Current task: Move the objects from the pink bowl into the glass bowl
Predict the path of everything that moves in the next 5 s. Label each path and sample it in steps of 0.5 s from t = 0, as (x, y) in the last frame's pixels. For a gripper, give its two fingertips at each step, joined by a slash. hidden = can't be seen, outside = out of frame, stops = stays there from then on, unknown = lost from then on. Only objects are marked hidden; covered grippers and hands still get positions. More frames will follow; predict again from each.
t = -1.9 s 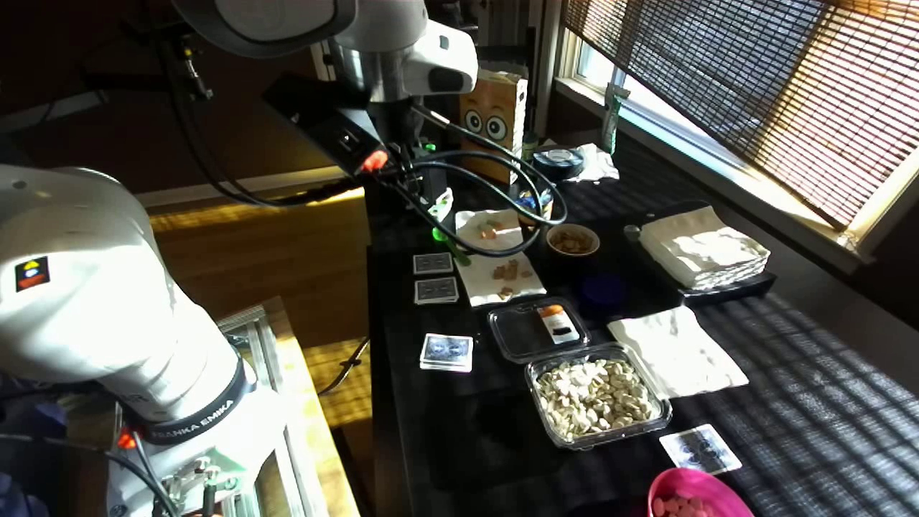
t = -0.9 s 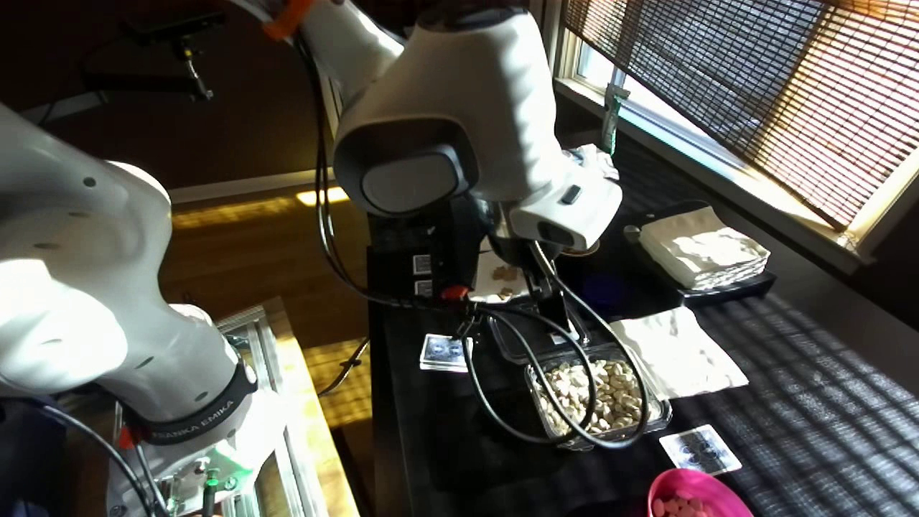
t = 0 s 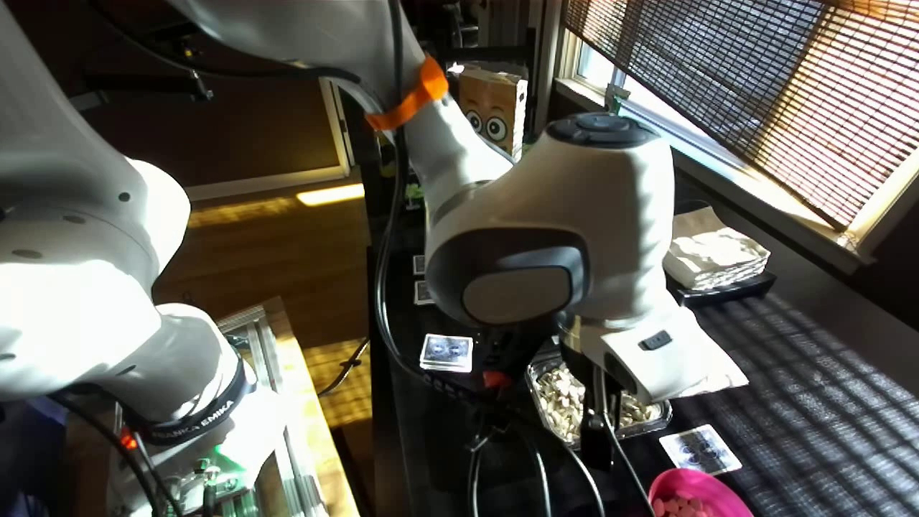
pink bowl: (701, 511) hidden hidden hidden (686, 508) (700, 511) hidden (814, 468) (791, 394) (778, 339) (768, 325)
small pale food pieces: (686, 510) hidden hidden hidden hidden hidden hidden hidden hidden hidden (763, 333)
gripper: (600, 457)/(608, 391) (635, 514)/(649, 448) outside/(665, 486) outside outside outside outside (751, 493)/(753, 491) (752, 434)/(753, 431) (765, 382)/(766, 379) (746, 378)/(747, 375)

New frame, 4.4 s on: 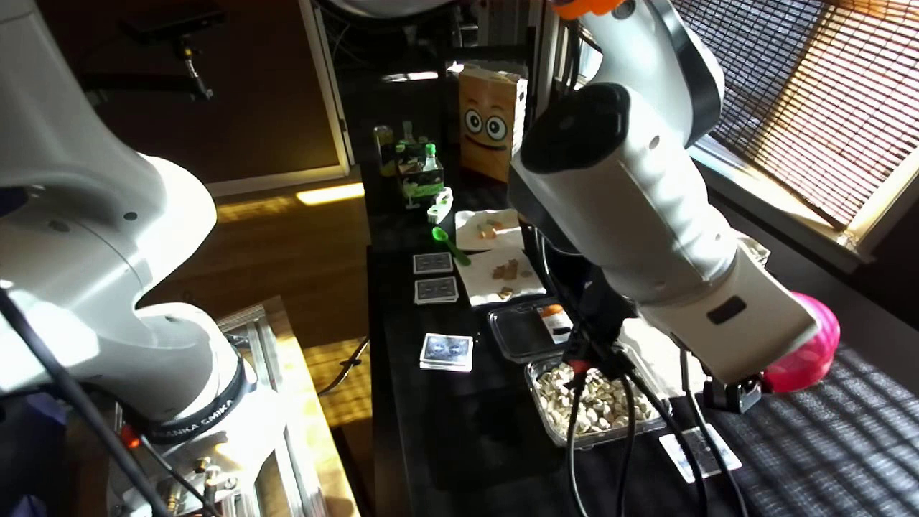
pink bowl: (783, 342) (762, 329) (794, 309) (757, 318) (720, 327) (685, 335) (683, 325) (681, 317) (681, 315) (683, 295) (685, 287)
small pale food pieces: hidden (758, 338) (781, 316) (748, 326) (715, 336) (683, 346) (676, 340) (669, 336) (668, 334) (669, 316) (672, 310)
gripper: (760, 391)/(761, 388) (746, 378)/(746, 375) (792, 356)/(792, 353) (756, 355)/(755, 353) (734, 366)/(732, 364) (719, 358)/(717, 356) (724, 341)/(721, 340) (716, 330)/(713, 329) (715, 332)/(712, 331) (714, 297)/(711, 297) (718, 288)/(715, 288)

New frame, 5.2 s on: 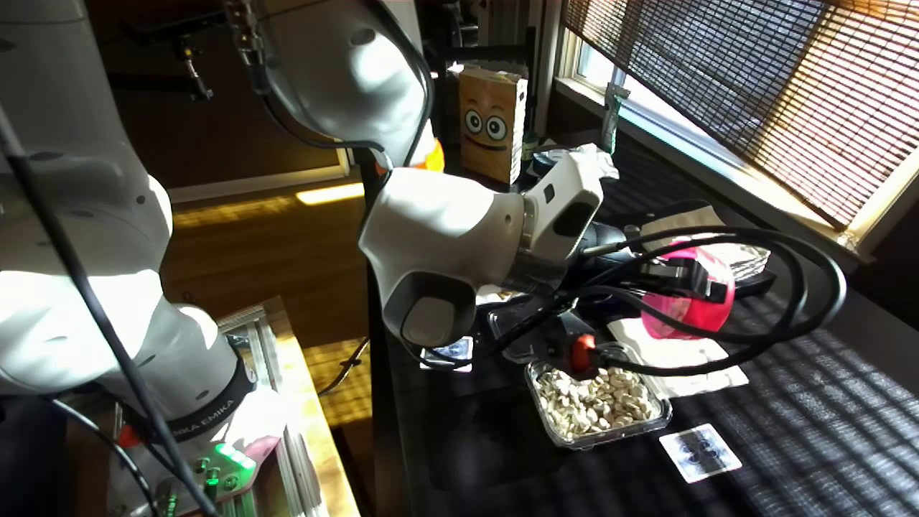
pink bowl: (686, 289) (705, 264) (704, 238) (709, 236) (727, 230) (741, 204) (750, 190) (758, 179) (765, 169) (772, 156) (778, 137)
small pale food pieces: (673, 312) (691, 291) (688, 269) (690, 268) (704, 258) (709, 240) (711, 230) (610, 366) (592, 381) stops
gripper: (719, 291)/(717, 291) (741, 262)/(738, 262) (742, 228)/(739, 229) (747, 227)/(744, 228) (767, 212)/(763, 213) (785, 178)/(781, 180) (795, 159)/(791, 161) (803, 145)/(799, 147) (811, 131)/(807, 133) (823, 112)/(819, 115) (821, 100)/(817, 102)

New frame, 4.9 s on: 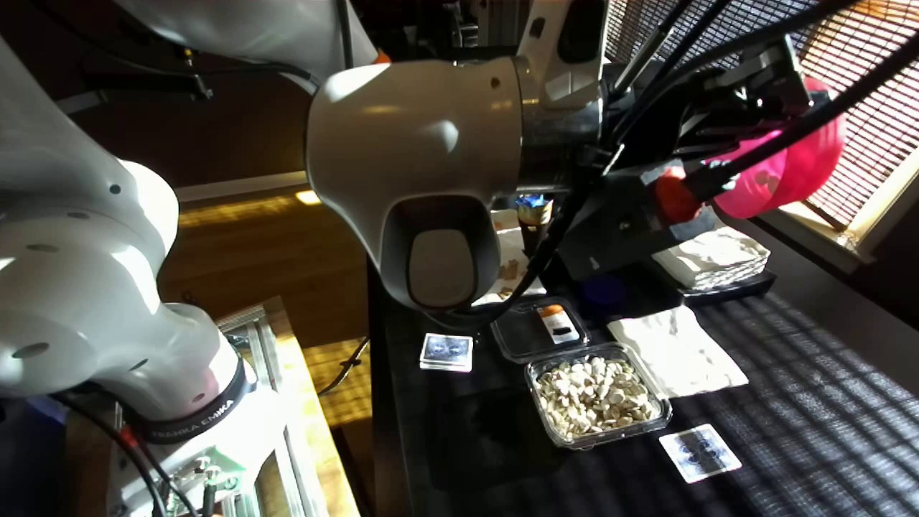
pink bowl: (774, 148) (789, 108) (806, 65) (821, 19) (823, 3) (781, 71) (723, 167) (667, 235) (619, 252) (615, 257) (565, 302)
gripper: (821, 105)/(817, 108) (842, 53)/(837, 56) outside outside outside outside (767, 143)/(763, 144) (706, 230)/(703, 230) (657, 259)/(654, 258) (655, 264)/(652, 264) (588, 305)/(586, 304)

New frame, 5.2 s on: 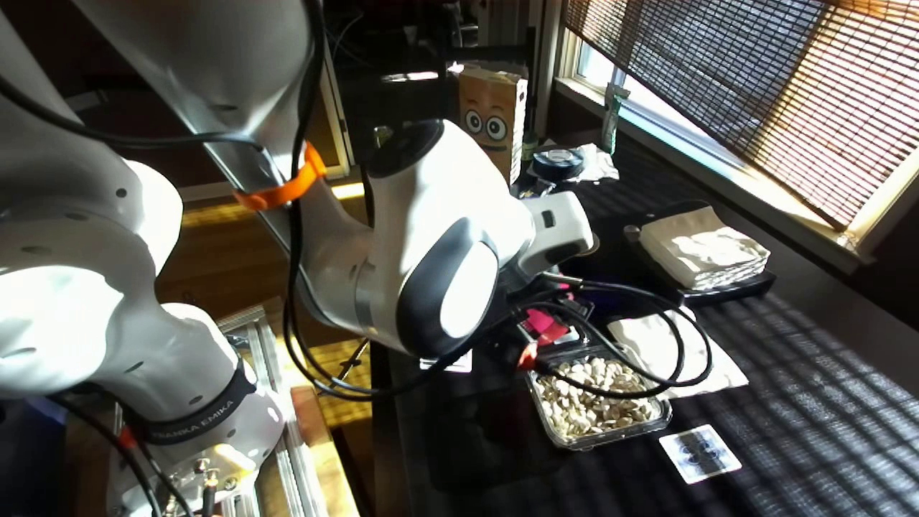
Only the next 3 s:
pink bowl: (544, 320) (504, 346) hidden hidden hidden (494, 427) (494, 427)
gripper: (567, 320)/(565, 319) (534, 357)/(532, 355) (519, 396)/(517, 394) (509, 443)/(505, 440) (540, 448)/(502, 426) (573, 397)/(515, 353) (570, 385)/(526, 335)

